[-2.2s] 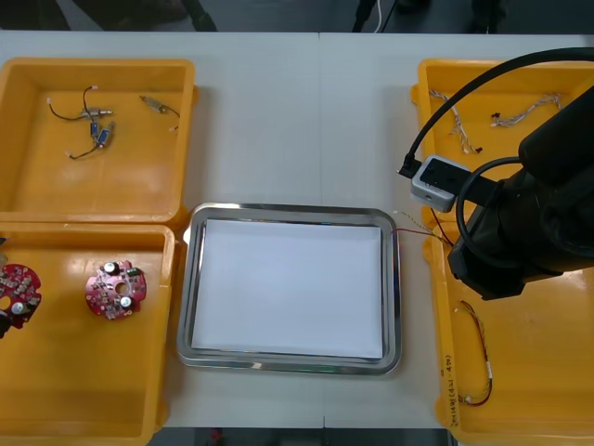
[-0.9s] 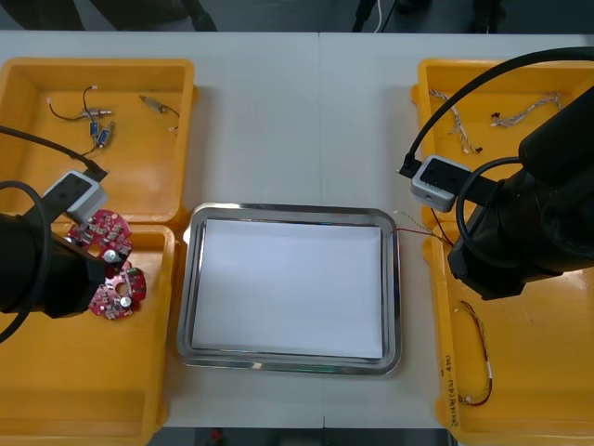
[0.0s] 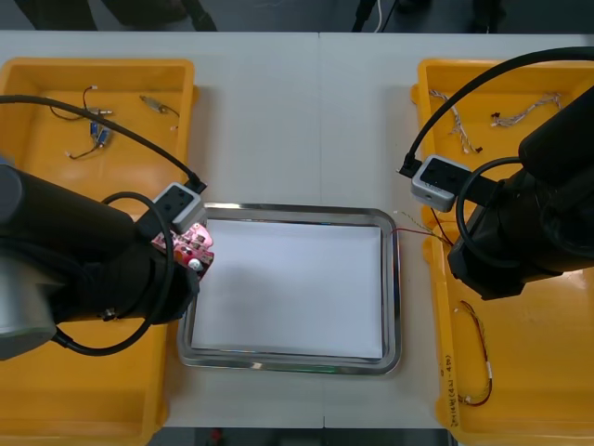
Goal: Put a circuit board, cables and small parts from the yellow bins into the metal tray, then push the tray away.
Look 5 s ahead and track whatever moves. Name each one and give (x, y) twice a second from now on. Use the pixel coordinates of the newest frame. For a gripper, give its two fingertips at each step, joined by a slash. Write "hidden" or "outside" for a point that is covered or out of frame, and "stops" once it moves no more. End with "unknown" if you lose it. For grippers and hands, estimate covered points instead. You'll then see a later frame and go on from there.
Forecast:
red round circuit board: (182, 253) (225, 267) (234, 288) (233, 303) (229, 311) stops
multicolored wire harness: (459, 241) (459, 241) (459, 241) (459, 241) (459, 241) (459, 241) (445, 252) (407, 259) (358, 268) (347, 288) (339, 303)
left gripper: (161, 244)/(187, 283) (208, 256)/(232, 295) (219, 276)/(241, 315) (219, 290)/(240, 330) (215, 296)/(238, 338) (213, 292)/(241, 343) (213, 288)/(241, 334) (201, 266)/(225, 306) (154, 228)/(170, 264) (81, 210)/(94, 244) (20, 198)/(30, 232)
right gripper: (467, 262)/(473, 254) (467, 262)/(473, 254) (467, 262)/(473, 254) (467, 262)/(473, 253) (467, 261)/(473, 253) (467, 261)/(473, 253) (450, 272)/(456, 263) (410, 277)/(415, 269) (358, 286)/(363, 277) (346, 306)/(351, 298) (339, 323)/(343, 314)

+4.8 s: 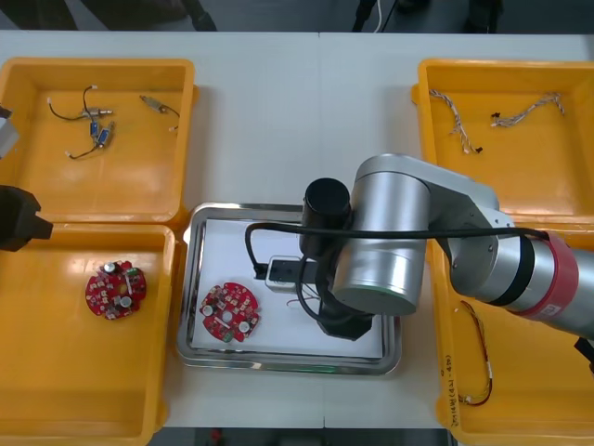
multicolored wire harness: (343, 297) (332, 310) (328, 311) stops
left gripper: (33, 201)/(47, 235) (0, 193)/(3, 229) (1, 172)/(4, 205) (11, 149)/(26, 182) (39, 130)/(51, 160) (65, 118)/(75, 144) (85, 113)/(94, 136) (97, 119)/(105, 139) (101, 126)/(112, 144) (101, 130)/(116, 147) (101, 133)/(115, 145)
right gripper: (342, 317)/(346, 308) (335, 332)/(339, 323) (330, 332)/(334, 320) (326, 335)/(335, 310) (328, 324)/(338, 297) (342, 254)/(360, 230) (378, 164)/(395, 138) (432, 109)/(444, 81) (480, 95)/(489, 66) (513, 98)/(521, 70) (516, 102)/(525, 75)

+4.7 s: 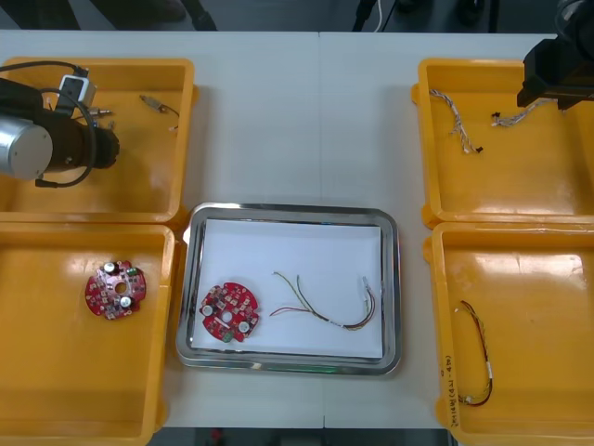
small blue solenoid with black lead: (100, 139) (101, 140) (94, 143) (83, 142) (82, 146) (99, 167) (104, 173) stops
white twisted cable: (529, 110) (529, 110) (529, 110) (529, 110) (529, 110) (529, 110) hidden (509, 104) (510, 109) (519, 119) (522, 134)
left gripper: (101, 131)/(117, 148) (101, 134)/(114, 144) (94, 134)/(106, 142) (84, 131)/(96, 138) (82, 136)/(94, 143) (95, 156)/(107, 164) (97, 159)/(113, 174) (82, 149)/(98, 169) (72, 138)/(87, 161) (80, 126)/(94, 148) (93, 134)/(108, 154)
right gripper: (520, 103)/(528, 75) (514, 101)/(522, 75) (512, 97)/(520, 74) (512, 99)/(520, 77) (510, 101)/(518, 80) (499, 118)/(507, 98) (495, 119)/(501, 107) (495, 113)/(501, 105) (500, 112)/(507, 105) (515, 118)/(522, 112) (522, 133)/(528, 126)

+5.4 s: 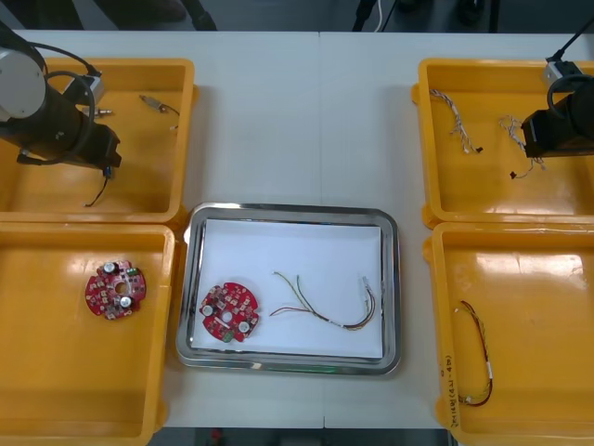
small blue solenoid with black lead: (104, 173) (104, 173) (104, 173) (103, 173) (97, 170) (82, 163) (53, 154) (62, 163) (131, 177) (182, 217) (211, 242)
white twisted cable: (523, 147) (526, 154) (519, 165) stops
left gripper: (104, 144)/(120, 163) (107, 144)/(124, 160) (105, 156)/(125, 170) (103, 163)/(119, 172) (97, 160)/(110, 168) (84, 151)/(96, 159) (56, 143)/(69, 151) (66, 152)/(78, 161) (134, 165)/(147, 173) (187, 205)/(200, 213) (215, 232)/(227, 240)
right gripper: (524, 146)/(531, 139) (528, 155)/(534, 148) (521, 164)/(532, 143) (527, 161)/(538, 134) (526, 155)/(537, 128) (519, 152)/(529, 126) (515, 157)/(524, 132) (503, 159)/(512, 135) (499, 159)/(509, 135) (500, 161)/(512, 140) (504, 161)/(516, 147)

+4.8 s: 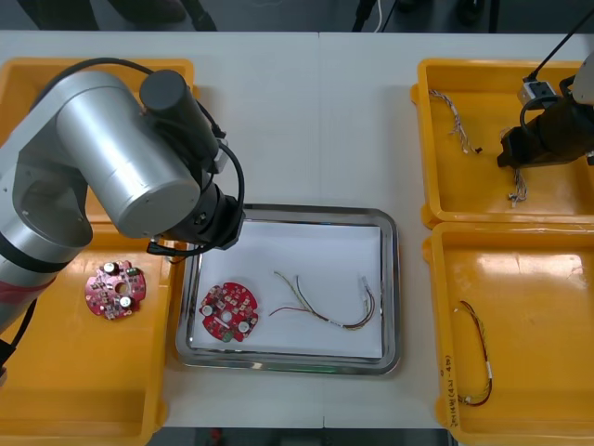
small blue solenoid with black lead: (203, 238) (224, 249) (230, 249) stops
white twisted cable: (517, 167) (517, 167) (522, 157) (536, 130) (545, 91) (476, 115) (410, 164) (366, 212) (350, 231) (340, 243) (332, 253)
left gripper: (208, 227)/(221, 235) (225, 240)/(237, 247) (228, 240)/(243, 249) (225, 233)/(246, 246) (225, 218)/(245, 235) (183, 180)/(193, 206) (122, 143)/(130, 174) (79, 133)/(87, 163) (71, 124)/(81, 147) (72, 115)/(85, 129) (74, 111)/(90, 117)
right gripper: (500, 164)/(515, 144) (509, 158)/(518, 151) (515, 147)/(524, 141) (530, 118)/(539, 113) (541, 79)/(549, 73) (471, 111)/(480, 104) (407, 168)/(415, 161) (366, 222)/(372, 214) (349, 241)/(353, 233) (338, 251)/(342, 242) (329, 259)/(333, 249)

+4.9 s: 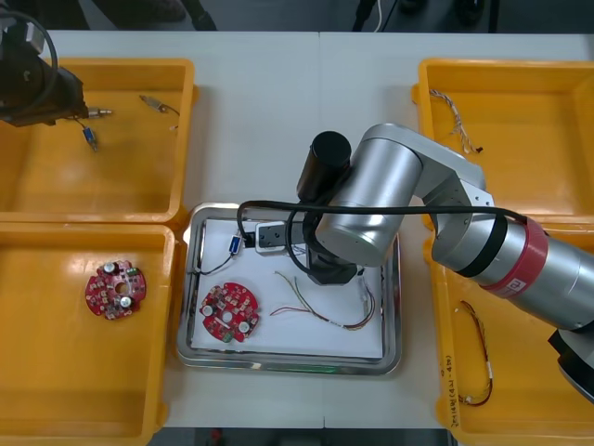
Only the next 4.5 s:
small blue solenoid with black lead: (86, 130) (86, 130) (87, 130) (88, 130) (91, 130) (96, 131) (94, 123) (81, 128) (86, 136) (140, 152)
left gripper: (72, 108)/(87, 115) (80, 123)/(99, 125) (85, 133)/(105, 130) (85, 135)/(101, 132) (87, 136)/(101, 134) (91, 137)/(104, 136) (88, 127)/(101, 127) (74, 132)/(88, 134) (78, 140)/(92, 145) (133, 157)/(147, 160)
right gripper: (329, 258)/(332, 250) (329, 264)/(334, 245) (332, 265)/(337, 240) (342, 259)/(349, 234) (361, 233)/(369, 207) (394, 178)/(403, 151) (484, 164)/(493, 131) (541, 184)/(556, 150) (572, 207)/(589, 172) (579, 219)/(592, 184)

